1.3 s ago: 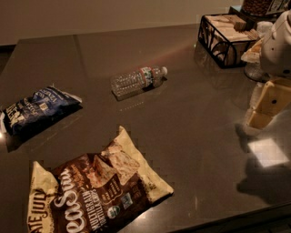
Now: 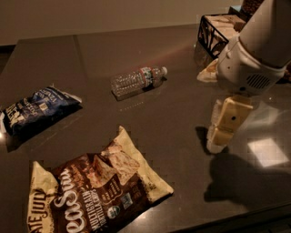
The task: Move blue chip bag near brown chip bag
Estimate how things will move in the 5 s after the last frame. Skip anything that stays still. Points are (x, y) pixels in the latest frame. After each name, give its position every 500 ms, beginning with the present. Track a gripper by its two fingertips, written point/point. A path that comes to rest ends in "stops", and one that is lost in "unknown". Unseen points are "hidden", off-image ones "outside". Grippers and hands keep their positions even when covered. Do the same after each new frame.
robot gripper: (214, 150)/(199, 78) (189, 156)/(174, 85) (164, 162)/(149, 92) (139, 159)/(128, 91) (113, 139)/(109, 76) (88, 124)/(86, 65) (66, 123)/(64, 66) (53, 126)/(50, 80) (45, 123)/(43, 102) (45, 121)/(43, 104) (50, 118)/(49, 103)

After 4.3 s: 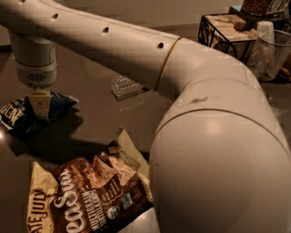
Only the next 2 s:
blue chip bag: (35, 112) (39, 112) (44, 115) (51, 121) (58, 127)
robot gripper: (43, 122)/(41, 105) (48, 119)/(47, 103) (56, 121)/(55, 106) (66, 126)/(64, 111) (75, 132)/(73, 116)

